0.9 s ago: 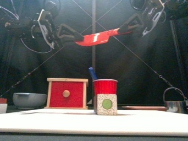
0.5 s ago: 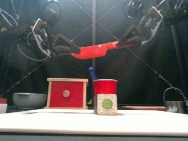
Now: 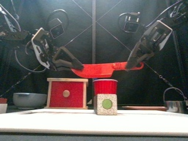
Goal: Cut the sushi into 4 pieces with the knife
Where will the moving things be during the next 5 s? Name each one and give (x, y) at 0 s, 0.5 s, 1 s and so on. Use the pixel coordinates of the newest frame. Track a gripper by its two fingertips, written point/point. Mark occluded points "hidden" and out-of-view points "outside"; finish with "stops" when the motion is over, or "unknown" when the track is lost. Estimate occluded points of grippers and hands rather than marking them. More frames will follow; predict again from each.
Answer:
red plastic knife: (106, 70) (108, 83) (110, 87) (111, 103) (110, 102) (111, 96) (113, 90) (114, 91) (114, 102) (112, 93) (111, 80)
left gripper: (83, 68)/(83, 69) (84, 80)/(83, 81) (86, 84)/(85, 84) (86, 100)/(85, 101) (87, 100)/(85, 101) (87, 94)/(85, 94) (87, 87)/(85, 88) (86, 88)/(85, 89) (86, 99)/(85, 100) (84, 90)/(83, 90) (83, 76)/(82, 77)
right gripper: (127, 68)/(126, 70) (130, 83)/(130, 85) (133, 91)/(132, 92) (136, 105)/(134, 105) (131, 104)/(130, 104) (134, 99)/(133, 99) (137, 93)/(136, 93) (140, 94)/(138, 94) (141, 105)/(139, 104) (139, 96)/(137, 96) (136, 83)/(135, 84)

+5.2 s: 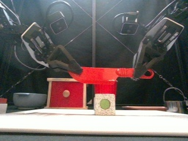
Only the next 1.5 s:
red plastic knife: (110, 75) (113, 82) (114, 85) (116, 98)
left gripper: (82, 71)/(81, 72) (84, 82)/(83, 82) (84, 83)/(83, 84) (83, 97)/(82, 97)
right gripper: (135, 78)/(134, 79) (141, 81)/(139, 83) (143, 87)/(141, 89) (147, 102)/(145, 102)

